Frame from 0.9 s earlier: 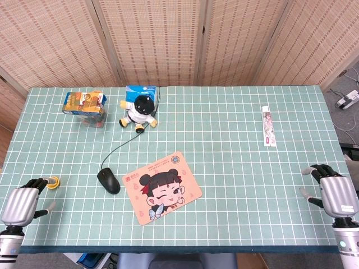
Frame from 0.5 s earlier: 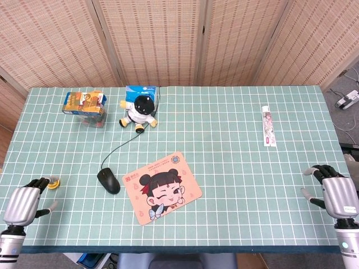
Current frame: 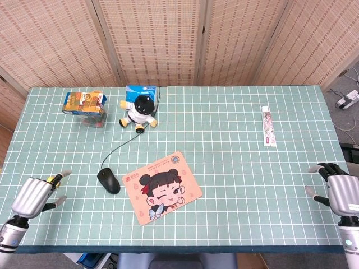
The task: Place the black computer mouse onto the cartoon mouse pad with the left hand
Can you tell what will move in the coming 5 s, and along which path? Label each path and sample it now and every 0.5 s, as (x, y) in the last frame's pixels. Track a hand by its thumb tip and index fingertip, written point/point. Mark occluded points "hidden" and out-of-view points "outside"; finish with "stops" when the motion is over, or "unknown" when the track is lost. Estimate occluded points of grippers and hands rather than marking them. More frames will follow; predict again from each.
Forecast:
black computer mouse: (109, 181) (109, 181) (109, 181) (109, 181) (109, 181) (109, 181) (109, 181) (116, 182) (128, 183) (148, 184) (154, 186)
left robot hand: (66, 197)/(71, 172) (80, 200)/(98, 177) (85, 196)/(105, 176) (93, 192)/(113, 175) (100, 190)/(120, 174) (103, 189)/(121, 176) (104, 188)/(121, 176) (111, 189)/(128, 178) (123, 191)/(141, 179) (144, 192)/(161, 181) (152, 194)/(170, 184)
right robot hand: (306, 187)/(309, 171) (308, 187)/(311, 171) (310, 186)/(314, 171) (313, 186)/(317, 170) (314, 186)/(317, 170) (314, 186)/(317, 170) (314, 186)/(317, 170) (315, 186)/(319, 170) (316, 187)/(321, 171) (322, 187)/(328, 171) (326, 187)/(331, 171)

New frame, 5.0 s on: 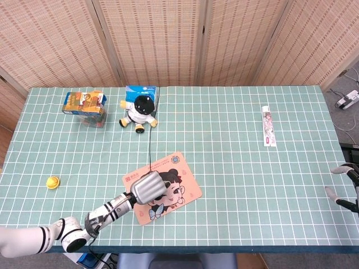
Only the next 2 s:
left robot hand: (152, 194)/(170, 184) (151, 195)/(170, 184) (129, 193)/(148, 177) (93, 193)/(105, 169) (72, 192)/(79, 164)
right robot hand: (326, 187)/(331, 171) (326, 187)/(331, 172) (322, 188)/(327, 172) (314, 188)/(317, 172) (310, 188)/(312, 173)

